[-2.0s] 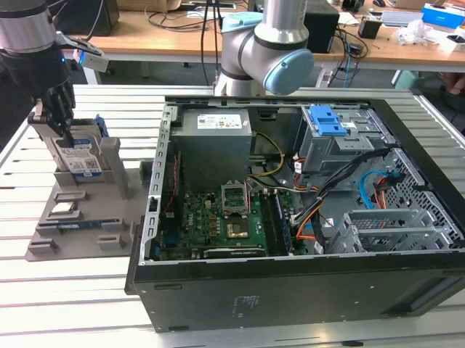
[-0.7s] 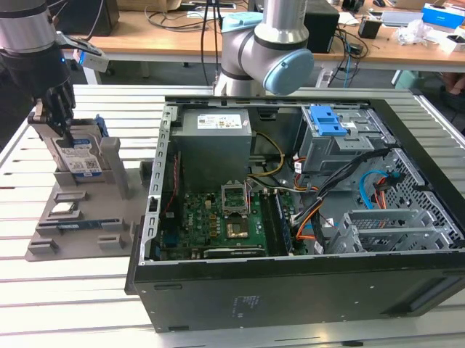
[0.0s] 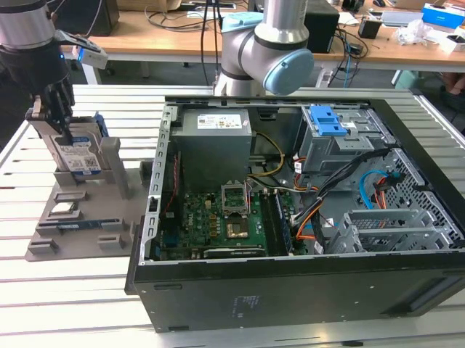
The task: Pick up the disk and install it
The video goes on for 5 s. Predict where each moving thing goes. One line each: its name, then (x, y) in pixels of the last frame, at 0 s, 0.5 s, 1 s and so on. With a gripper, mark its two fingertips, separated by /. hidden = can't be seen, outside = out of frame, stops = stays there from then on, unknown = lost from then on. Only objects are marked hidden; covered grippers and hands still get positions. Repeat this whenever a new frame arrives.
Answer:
hard disk in blue caddy: (78, 149) (76, 144) (74, 139) (72, 136) (71, 132) (69, 127) (67, 119) (65, 111) (64, 103) (62, 94) (60, 86)
black two-finger gripper: (65, 144)/(68, 136) (62, 139)/(65, 131) (60, 134)/(63, 126) (58, 130)/(61, 123) (57, 127)/(60, 119) (56, 122)/(59, 114) (54, 113)/(57, 105) (52, 103)/(55, 96) (50, 94)/(53, 87) (48, 85)/(52, 78) (45, 77)/(49, 69)

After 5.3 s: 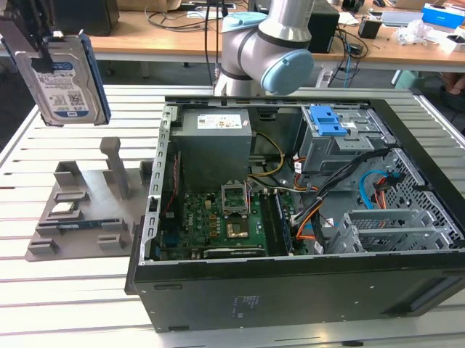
hard disk in blue caddy: (58, 81) (54, 64) (50, 48) (47, 37) (44, 26) (41, 15) (38, 4) (54, 4) (71, 4) (93, 4) (114, 4)
black two-finger gripper: (43, 72)/(47, 65) (37, 53)/(41, 46) (33, 41)/(38, 35) outside outside outside outside outside outside outside outside

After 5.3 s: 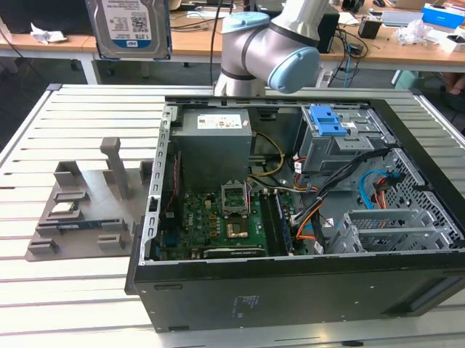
hard disk in blue caddy: (127, 4) (147, 4) (168, 4) (191, 4) (207, 4) (223, 4) (238, 4) (253, 5) (268, 5) (287, 5) (307, 5)

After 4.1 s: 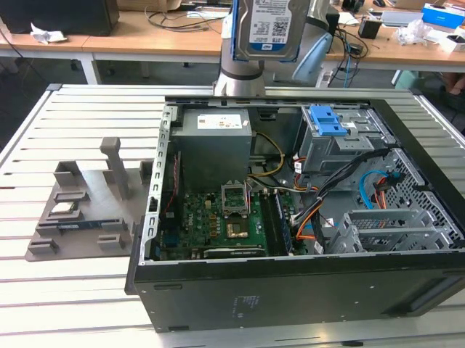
hard disk in blue caddy: (271, 5) (291, 5) (311, 6) (331, 6) (340, 6) (344, 8) (350, 14) (357, 21) (364, 27) (370, 34) (377, 41)
black two-finger gripper: outside outside outside outside outside outside (354, 3)/(350, 0) (359, 8)/(355, 4) (366, 14)/(362, 9) (372, 20)/(368, 14) (380, 27)/(375, 20)

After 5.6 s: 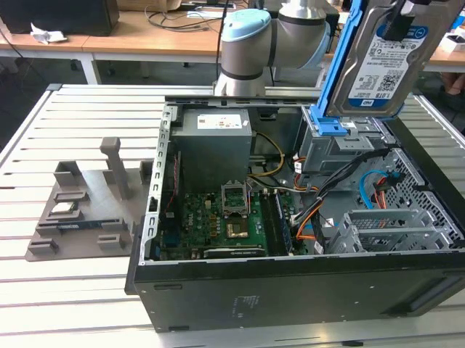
hard disk in blue caddy: (387, 53) (395, 62) (404, 73) (412, 86) (421, 98) (430, 111) (438, 123) (444, 135) (449, 146) (451, 151) (446, 146)
black two-finger gripper: (392, 40)/(387, 32) (403, 49)/(397, 41) (414, 61)/(408, 52) (426, 74)/(419, 65) (438, 88)/(431, 78) (450, 101)/(443, 91) (459, 112)/(452, 102) outside outside outside outside

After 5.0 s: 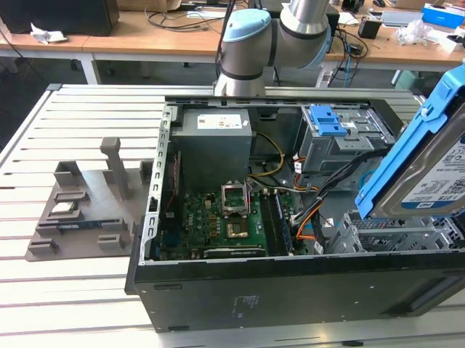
hard disk in blue caddy: (446, 146) (454, 155) (459, 162) (462, 167) (461, 172) (461, 177) (460, 182) (453, 188) (441, 186) (429, 178) (425, 172)

